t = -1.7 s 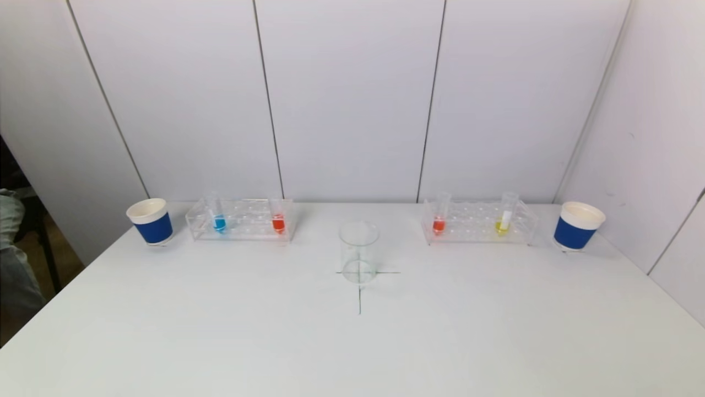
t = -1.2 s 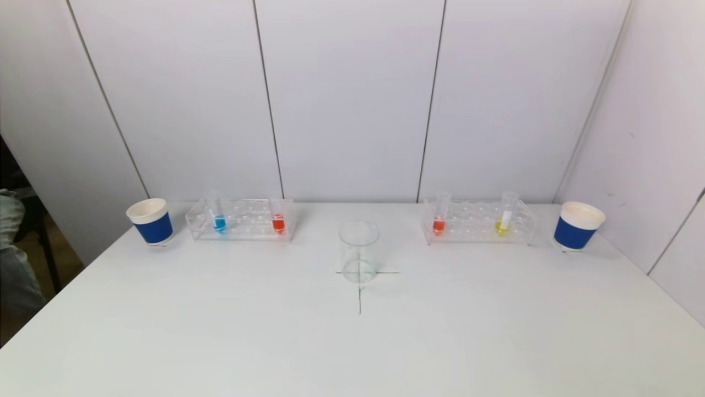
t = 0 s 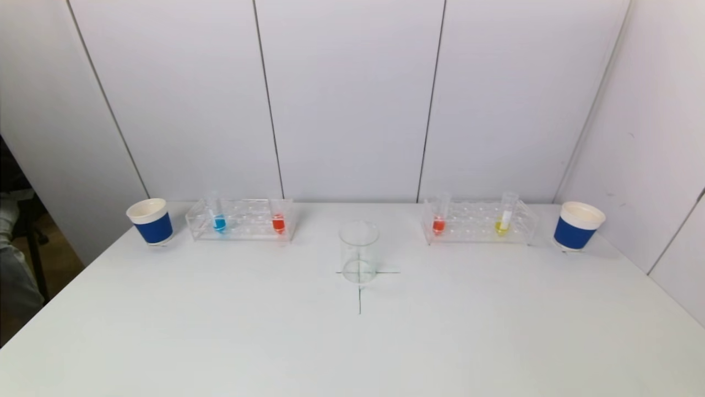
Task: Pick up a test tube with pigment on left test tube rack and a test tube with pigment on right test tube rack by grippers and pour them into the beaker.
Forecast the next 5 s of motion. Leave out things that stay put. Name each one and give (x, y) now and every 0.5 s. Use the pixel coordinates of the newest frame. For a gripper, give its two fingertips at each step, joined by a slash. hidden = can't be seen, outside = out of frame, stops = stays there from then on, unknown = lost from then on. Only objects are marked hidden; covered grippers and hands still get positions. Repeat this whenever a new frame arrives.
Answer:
robot's right gripper: outside outside outside (609, 122)/(678, 120) (541, 144)/(598, 140) (509, 165)/(559, 162) (498, 179)/(546, 178) (493, 191)/(540, 191) stops

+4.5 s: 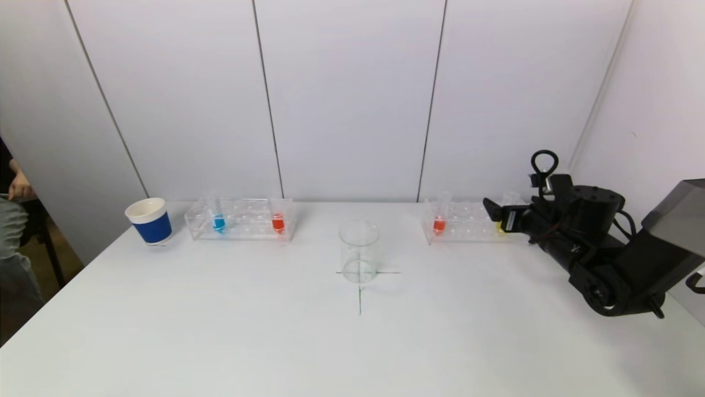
robot's right gripper: (492, 196)/(537, 197) (491, 194)/(536, 195) (490, 194)/(534, 196) (489, 196)/(533, 198) (490, 197)/(533, 199) (489, 197)/(532, 199) (489, 197)/(532, 199) (489, 197)/(531, 199) (492, 197)/(527, 199) (504, 198)/(515, 198) (504, 198)/(515, 198)

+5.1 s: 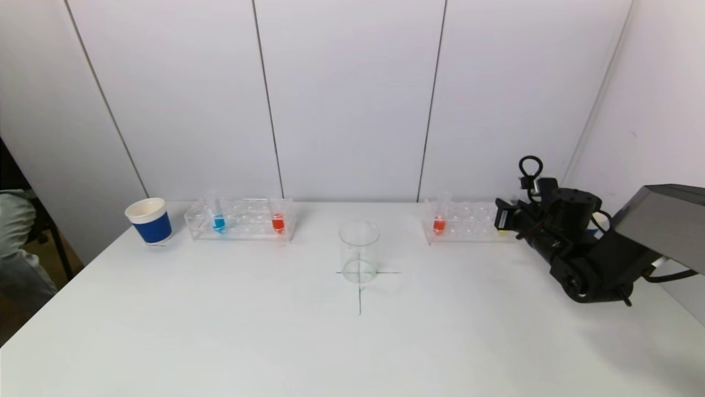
test tube with yellow pigment: (508, 214) (514, 200) (520, 186) (527, 158) (522, 118) (497, 89) (466, 95) (434, 119) (401, 143) (395, 155) (392, 165)
robot's right gripper: (504, 197)/(515, 198) (510, 186)/(521, 186) (517, 168)/(529, 168) (524, 137)/(536, 137) (515, 97)/(528, 95) (493, 62)/(507, 56) (441, 71)/(454, 63) (401, 106)/(411, 96) (385, 135)/(393, 123) (377, 150)/(382, 138) (373, 161)/(377, 149)

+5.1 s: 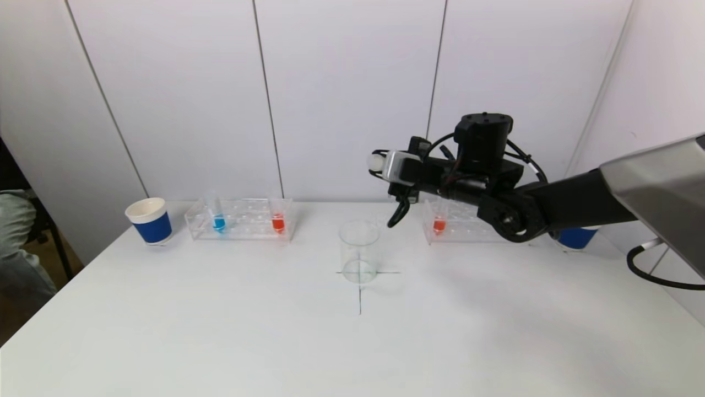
test tube with yellow pigment: (392, 167) (385, 178) (382, 186) (382, 193) (383, 197) (380, 197) (379, 196) stops
robot's right gripper: (373, 162)/(376, 150) (367, 174)/(370, 161) (367, 186)/(369, 173) (369, 193)/(370, 181) (370, 199)/(371, 187) stops

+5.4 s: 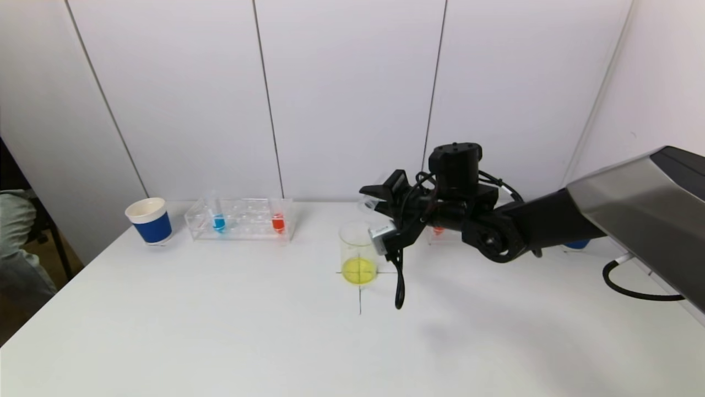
test tube with yellow pigment: (374, 192) (371, 188) (375, 170) (380, 148) (417, 118) (493, 99) (569, 95) (619, 112) (619, 137) (609, 159) (600, 178)
robot's right gripper: (366, 197)/(363, 187) (356, 190)/(357, 178) (357, 171)/(362, 158) (360, 136)/(370, 126) (398, 100)/(410, 93) (481, 75)/(494, 71) (564, 71)/(577, 69) (615, 88)/(629, 88) (614, 117)/(627, 117) (601, 139)/(614, 139) (593, 159)/(605, 159)

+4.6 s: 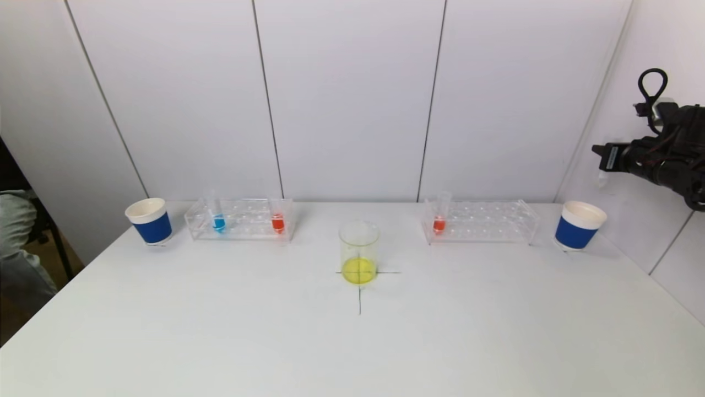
test tube with yellow pigment: (607, 163) (599, 182) (592, 198) (589, 204) (588, 206) (587, 207) (581, 214) (575, 218) stops
robot's right gripper: (600, 143)/(612, 144) (592, 163)/(604, 163) (586, 179)/(598, 180) (584, 186)/(596, 187) (583, 188)/(594, 189) (583, 189)/(595, 190) (572, 189)/(605, 192) (569, 175)/(615, 179) (562, 147)/(612, 149) (598, 154)/(658, 153) outside

